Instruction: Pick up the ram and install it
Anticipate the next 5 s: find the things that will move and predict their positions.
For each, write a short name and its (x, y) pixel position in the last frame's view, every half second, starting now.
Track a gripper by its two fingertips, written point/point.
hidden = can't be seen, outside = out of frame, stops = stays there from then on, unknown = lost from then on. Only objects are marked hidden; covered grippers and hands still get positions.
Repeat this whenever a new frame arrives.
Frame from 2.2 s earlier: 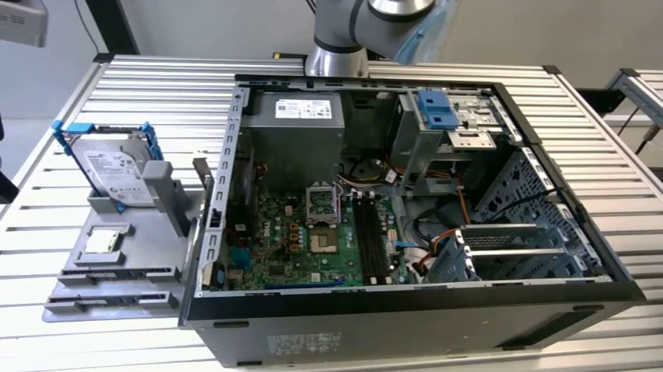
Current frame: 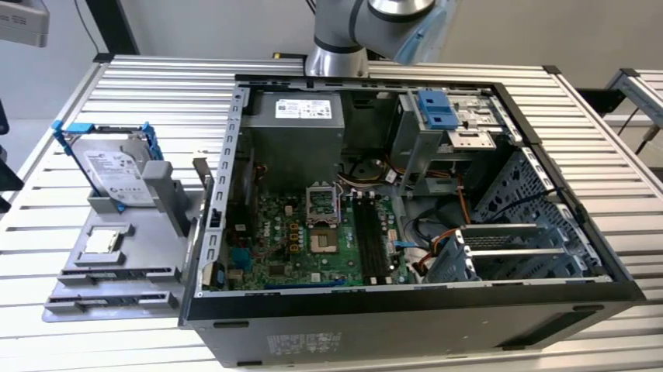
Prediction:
gripper: (12, 156)/outside (12, 155)/outside (16, 156)/outside (19, 153)/outside (21, 155)/outside (26, 159)/outside (30, 164)/outside (34, 167)/outside (36, 170)/outside stops

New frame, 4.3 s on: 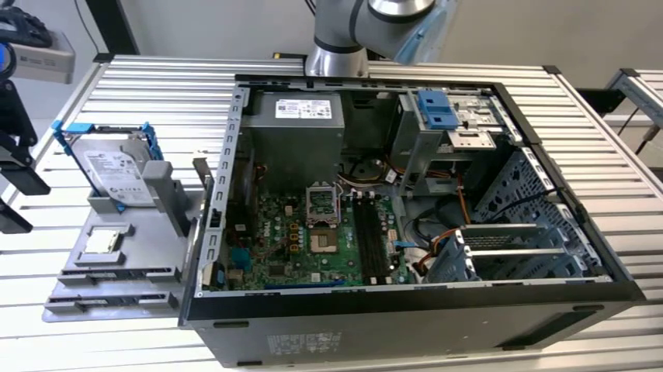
gripper: (37, 170)/outside (37, 171)/outside (39, 173)/outside (43, 176)/(3, 258) (47, 180)/(7, 260) (53, 186)/(16, 265) (61, 190)/(26, 268) (66, 192)/(32, 271) (69, 195)/(36, 273) (71, 198)/(40, 275) (75, 201)/(44, 277)

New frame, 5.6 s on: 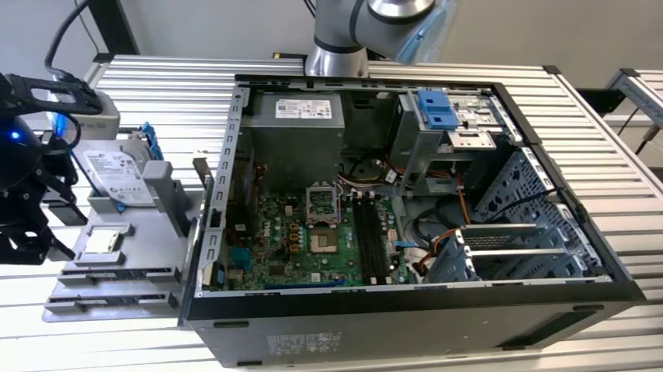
gripper: (77, 203)/(47, 279) (81, 206)/(52, 281) (87, 211)/(60, 285) (87, 223)/(60, 299) (86, 234)/(58, 312) (86, 234)/(58, 313) (89, 238)/(62, 316) (92, 242)/(66, 320) stops

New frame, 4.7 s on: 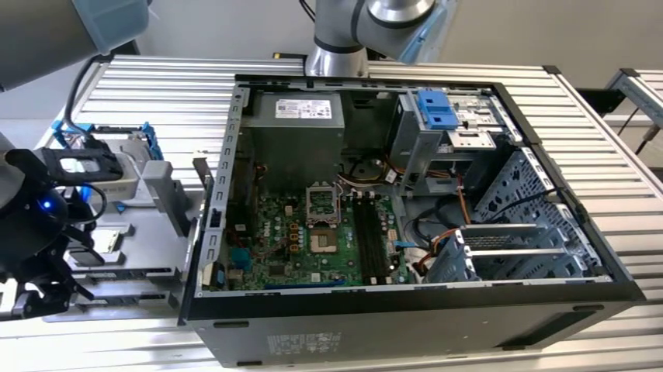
gripper: (95, 245)/(70, 322) (95, 246)/(70, 322) (96, 246)/(71, 322) (97, 247)/(72, 323) (98, 248)/(74, 324) (99, 250)/(76, 325) (100, 250)/(76, 326) (101, 251)/(78, 326) (102, 253)/(79, 327) (105, 256)/(83, 330) (110, 260)/(88, 332)

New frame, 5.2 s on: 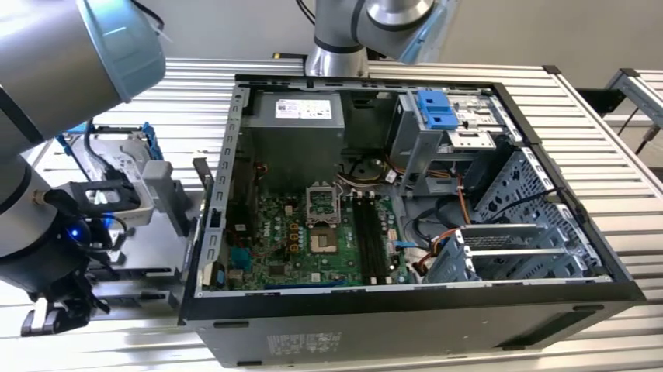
gripper: (111, 261)/(90, 333) (115, 263)/(95, 333) (117, 265)/(97, 335) (118, 265)/(97, 335) (113, 301)/(113, 301) (113, 301)/(113, 301) (113, 301)/(113, 301) (113, 301)/(113, 301) (113, 301)/(113, 301) (108, 298)/(108, 298) (103, 293)/(103, 293)

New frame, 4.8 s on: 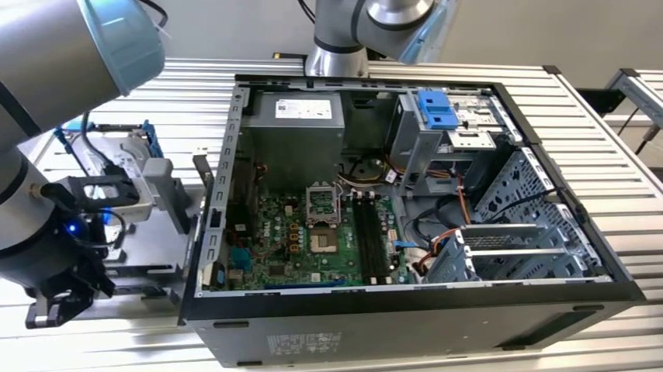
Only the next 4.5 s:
RAM stick: (107, 291) (103, 287) (99, 282) (96, 279) (93, 275) (89, 271) (86, 266) (82, 260) (77, 254) (71, 249)
gripper: (104, 295)/(104, 295) (100, 291)/(100, 291) (95, 288)/(95, 288) (91, 284)/(91, 284) (85, 280)/(85, 280) (80, 275)/(80, 275) (74, 271)/(74, 271) (69, 266)/(69, 266) (61, 260)/(61, 260) (53, 254)/(53, 254)

